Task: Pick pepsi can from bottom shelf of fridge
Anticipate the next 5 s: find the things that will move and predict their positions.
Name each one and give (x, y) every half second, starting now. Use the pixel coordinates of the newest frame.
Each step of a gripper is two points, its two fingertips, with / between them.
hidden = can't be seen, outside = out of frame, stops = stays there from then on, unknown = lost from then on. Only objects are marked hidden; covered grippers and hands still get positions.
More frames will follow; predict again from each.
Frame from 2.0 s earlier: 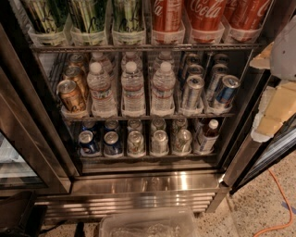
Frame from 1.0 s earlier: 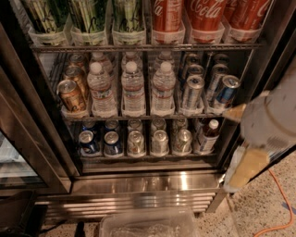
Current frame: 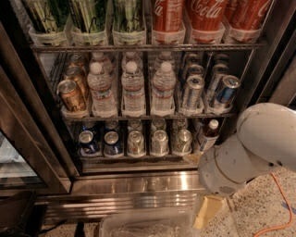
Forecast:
robot gripper: (184, 158)/(194, 231) (174, 161)/(182, 233) (154, 164)/(155, 231) (135, 159)/(135, 220) (133, 161)/(129, 222) (129, 162)/(120, 220) (123, 156)/(106, 209) (123, 156)/(95, 203) (129, 156)/(94, 197) (137, 156)/(97, 191) (140, 156)/(97, 189)

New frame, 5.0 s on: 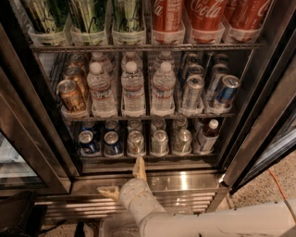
robot gripper: (140, 156)/(97, 189) (137, 154)/(95, 183) (129, 151)/(92, 173) (127, 148)/(93, 164) (124, 145)/(99, 154) (123, 144)/(99, 152) (122, 143)/(98, 151) (123, 142)/(100, 148) (123, 140)/(101, 146) (123, 139)/(101, 144) (122, 137)/(101, 143)

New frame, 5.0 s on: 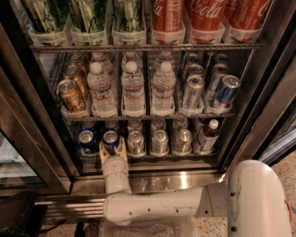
blue pepsi can: (111, 143) (111, 144) (110, 144) (109, 145) (106, 144) (110, 146) (120, 150) (141, 142) (146, 141) (144, 145) (158, 141)
blue pepsi can: (113, 131) (113, 131) (113, 131) (113, 132) (114, 132) (114, 140) (113, 144) stops
robot gripper: (122, 137)/(101, 143) (121, 137)/(101, 143) (121, 137)/(100, 143) (119, 137)/(98, 143) (116, 136)/(94, 143) (121, 137)/(97, 147) (131, 140)/(106, 152) (152, 131)/(128, 146) (158, 131)/(134, 147) (155, 134)/(131, 152) (169, 130)/(145, 147)

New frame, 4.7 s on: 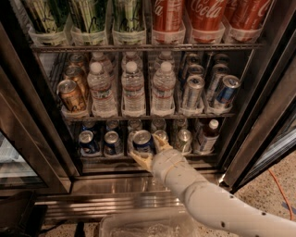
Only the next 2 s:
blue pepsi can: (143, 146) (166, 139) (175, 135) (173, 136) (160, 147)
robot gripper: (154, 135)/(130, 153) (176, 127)/(152, 143) (185, 121)/(162, 140) (182, 120)/(161, 144) (166, 128)/(150, 157)

